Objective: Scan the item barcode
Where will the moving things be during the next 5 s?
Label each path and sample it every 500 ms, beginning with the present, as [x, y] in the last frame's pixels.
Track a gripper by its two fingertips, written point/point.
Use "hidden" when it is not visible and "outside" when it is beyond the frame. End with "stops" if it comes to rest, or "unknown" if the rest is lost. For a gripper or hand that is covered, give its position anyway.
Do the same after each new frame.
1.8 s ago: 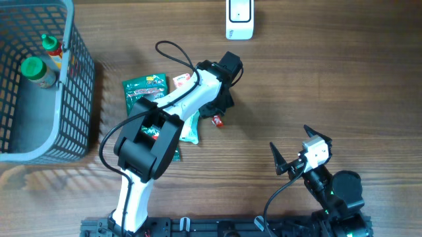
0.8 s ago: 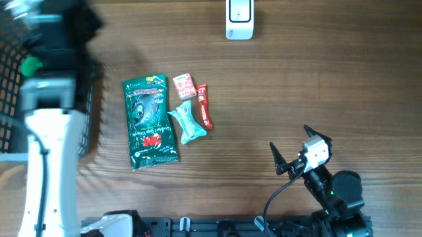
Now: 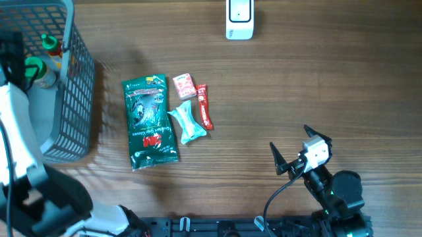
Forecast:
green-lidded jar: [38, 72] [38, 72] [39, 72] [41, 73] [45, 72] [45, 65] [49, 58] [54, 58] [54, 62] stops
red sauce bottle with yellow label and green cap: [61, 56] [61, 56] [61, 56] [61, 56] [64, 56] [65, 56] [67, 56] [69, 56] stops
robot's left gripper: [11, 76]/[10, 39] [11, 69]/[13, 33] [12, 83]/[16, 50] [19, 82]/[23, 50] [40, 87]/[47, 58] [45, 85]/[49, 71] [38, 98]/[48, 71] [23, 79]/[33, 48] [32, 49]/[42, 18] [40, 64]/[50, 34] [43, 68]/[53, 40]

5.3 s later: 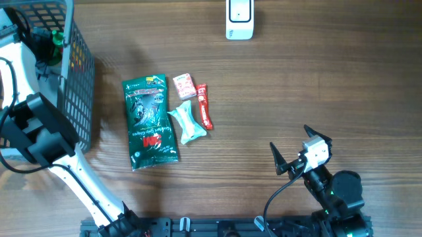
green-lidded jar: [57, 63] hidden [38, 89] [36, 89] hidden hidden hidden [229, 104] stops
robot's left gripper: [45, 70]/[54, 42] [52, 88]/[62, 64] [38, 102]/[46, 80] [38, 100]/[45, 83] [37, 75]/[45, 57] [28, 15]/outside [178, 57]/[199, 49] [222, 98]/[241, 97] [214, 110]/[243, 109] [188, 31]/[225, 22] [59, 12]/outside

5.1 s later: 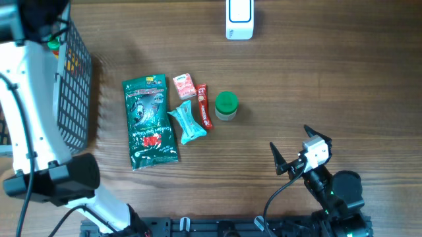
red sauce bottle with yellow label and green cap: [65, 56] [65, 56] [65, 56] [64, 56] [59, 57] [38, 52] [53, 36] [121, 37] [173, 84] [200, 105] [222, 115]
robot's left gripper: [43, 16]/outside [13, 54]/[30, 20] [38, 56]/[57, 28] [58, 59]/[70, 44] [58, 59]/[69, 46] [27, 49]/[38, 34] outside [86, 21]/[103, 8] [166, 78]/[188, 74] [220, 87]/[241, 90] [233, 106]/[251, 108]

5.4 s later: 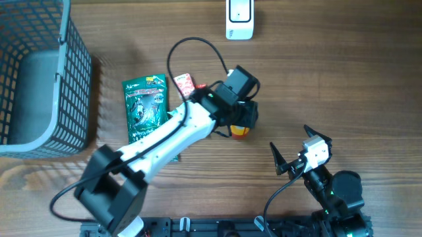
red sauce bottle with yellow label and green cap: [240, 124] [244, 115] stops
robot's left gripper: [238, 112]/[255, 115] [236, 102]/[264, 108] [232, 97]/[264, 103] outside outside/[217, 11] [52, 41]/[128, 59] outside outside/[26, 175] outside/[56, 183] [7, 176]/[64, 171] [21, 162]/[74, 156]
robot's right gripper: [272, 143]/[303, 126] [272, 143]/[303, 126] [272, 143]/[303, 126] [272, 143]/[303, 126] [275, 142]/[307, 124] [251, 180]/[267, 145] [262, 236]/[253, 190] [250, 153]/[259, 125] [255, 97]/[281, 100] [246, 88]/[272, 103] [240, 88]/[272, 102]

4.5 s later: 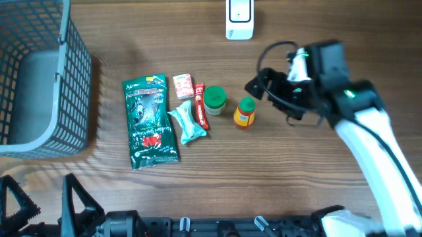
red sauce bottle with yellow label and green cap: [245, 114] [245, 114] [244, 114] [243, 115] [236, 125] [224, 137] [217, 140] [220, 138] [233, 132] [247, 125] [240, 69]
robot's left gripper: [7, 176]/[64, 171] [21, 162]/[74, 156] stops
robot's right gripper: [246, 88]/[272, 103] [240, 88]/[272, 102] [231, 108]/[258, 113] [237, 109]/[253, 111] [230, 114]/[244, 116] [222, 129]/[235, 132] [218, 129]/[230, 134] [218, 129]/[230, 134] [222, 128]/[235, 132] [249, 117]/[264, 118] [248, 58]/[264, 61]

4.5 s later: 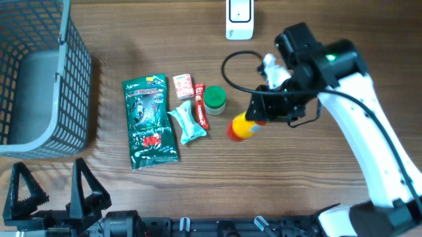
red sauce bottle with yellow label and green cap: [247, 125] [240, 69] [234, 25] hidden hidden [220, 0] [231, 0] [236, 1] hidden hidden hidden
robot's left gripper: [21, 162]/[74, 156] [21, 162]/[75, 156] [17, 164]/[69, 156] [12, 164]/[61, 148] [11, 164]/[57, 144] [18, 158]/[61, 137] [22, 156]/[62, 132] [23, 160]/[60, 132] [23, 160]/[60, 132] [23, 160]/[60, 132] [33, 154]/[60, 127]
robot's right gripper: [249, 117]/[264, 118] [248, 58]/[264, 61] [226, 22]/[242, 20] outside outside outside [236, 1]/outside [245, 1]/outside [335, 4]/[351, 2] [413, 48]/outside outside

